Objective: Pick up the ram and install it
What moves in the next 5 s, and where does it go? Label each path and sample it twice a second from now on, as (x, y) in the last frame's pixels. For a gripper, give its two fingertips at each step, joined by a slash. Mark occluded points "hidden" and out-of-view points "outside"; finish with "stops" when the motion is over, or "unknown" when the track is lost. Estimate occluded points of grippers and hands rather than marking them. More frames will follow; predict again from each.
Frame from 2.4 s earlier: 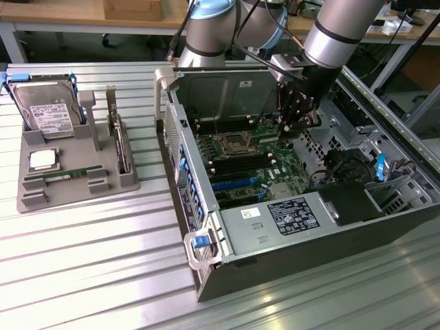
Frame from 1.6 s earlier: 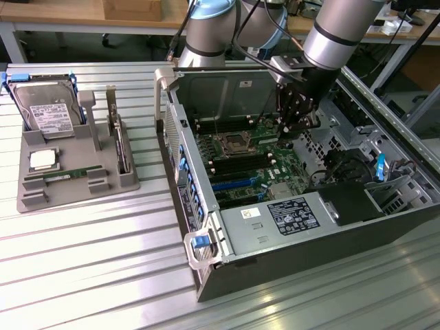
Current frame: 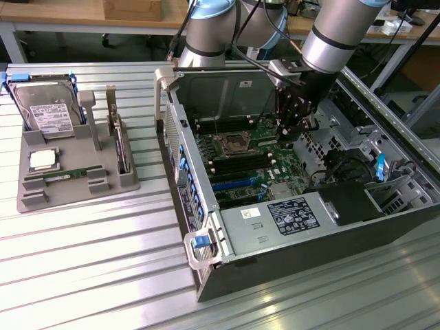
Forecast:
green RAM stick: (274, 141) (273, 141) (271, 142) (265, 144) (263, 147) (260, 150) (256, 152) (252, 155) (249, 157) (247, 158) (245, 160)
gripper: (279, 137)/(279, 137) (278, 137)/(279, 138) (275, 138)/(276, 139) (270, 140)/(270, 140) (267, 144)/(268, 145) (266, 146)/(267, 147) (262, 149)/(263, 150) (257, 151)/(258, 152) (254, 153)/(254, 154) (253, 154)/(253, 155) (251, 156)/(251, 157)

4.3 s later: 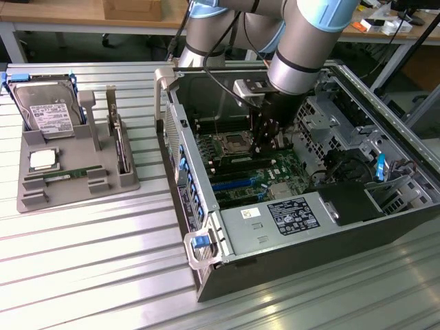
gripper: (253, 154)/(254, 155) (252, 155)/(252, 156) (251, 157)/(251, 158) (250, 158)/(251, 159) (250, 158)/(251, 159) (247, 159)/(248, 160) (247, 159)/(248, 160) (247, 160)/(247, 161) (248, 154)/(250, 157) (260, 153)/(260, 153) (278, 151)/(278, 151)

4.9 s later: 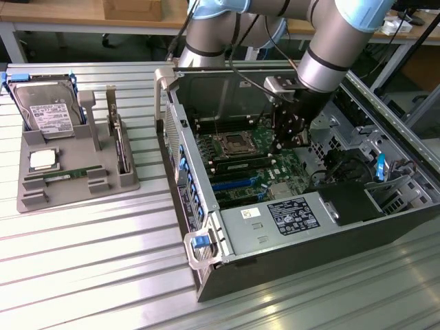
gripper: (275, 151)/(275, 151) (287, 150)/(287, 150) (296, 142)/(296, 142) (296, 142)/(297, 142) (284, 148)/(284, 148) (274, 155)/(274, 155) (273, 157)/(273, 157) (274, 154)/(274, 154) (260, 156)/(260, 156) (243, 158)/(243, 158) (228, 162)/(228, 162)

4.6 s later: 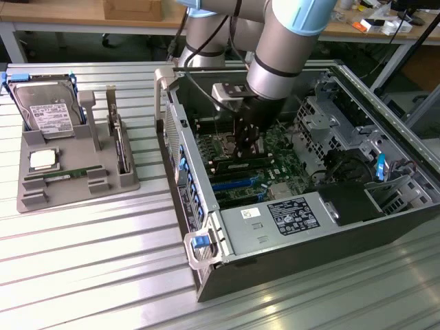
gripper: (238, 159)/(238, 159) (227, 163)/(227, 163) (228, 160)/(228, 160) (236, 158)/(236, 158) (247, 156)/(248, 156) (266, 153)/(266, 153) (280, 150)/(280, 151) (289, 140)/(289, 140) (290, 136)/(290, 136) stops

